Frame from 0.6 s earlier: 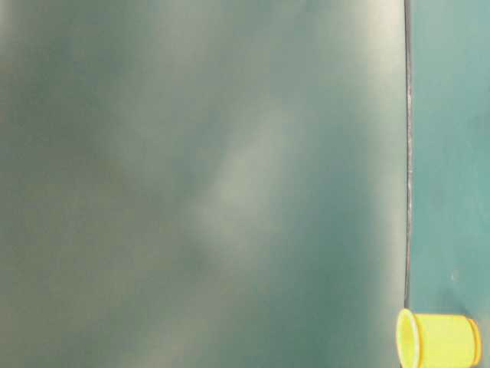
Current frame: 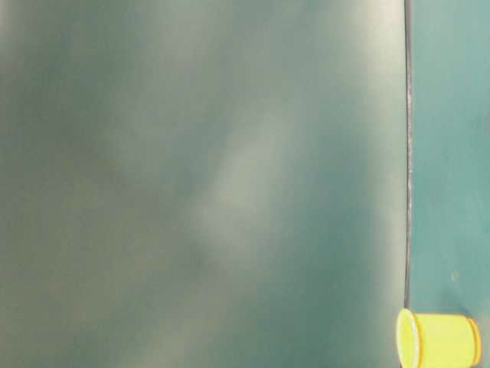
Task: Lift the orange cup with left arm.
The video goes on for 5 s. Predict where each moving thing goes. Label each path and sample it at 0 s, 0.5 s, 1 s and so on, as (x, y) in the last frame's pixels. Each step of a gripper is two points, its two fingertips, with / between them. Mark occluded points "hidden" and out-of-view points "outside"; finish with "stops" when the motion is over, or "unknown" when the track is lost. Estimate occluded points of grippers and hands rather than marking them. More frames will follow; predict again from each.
black robot gripper: outside outside (341, 347)/(342, 366) (362, 313)/(360, 337) (385, 335)/(379, 356) (411, 362)/(403, 366) (424, 357)/(416, 366) (425, 354)/(419, 366) (426, 352)/(422, 364) (424, 349)/(421, 356) (418, 345)/(416, 351)

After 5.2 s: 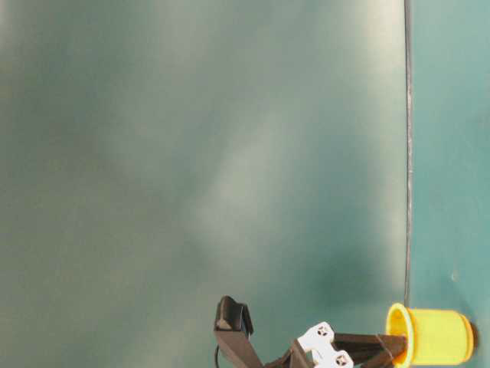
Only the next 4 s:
orange-yellow plastic cup: (430, 337) (408, 342) (377, 341) (346, 346) (323, 343) (308, 340) (301, 339) (299, 339) (297, 338)
black robot gripper: (414, 343)/(412, 349) (392, 349)/(389, 355) (361, 349)/(358, 355) (330, 354)/(327, 359) (307, 352)/(305, 358) (291, 349)/(289, 354) (284, 348)/(282, 353) (281, 347)/(280, 352) (279, 346)/(278, 351)

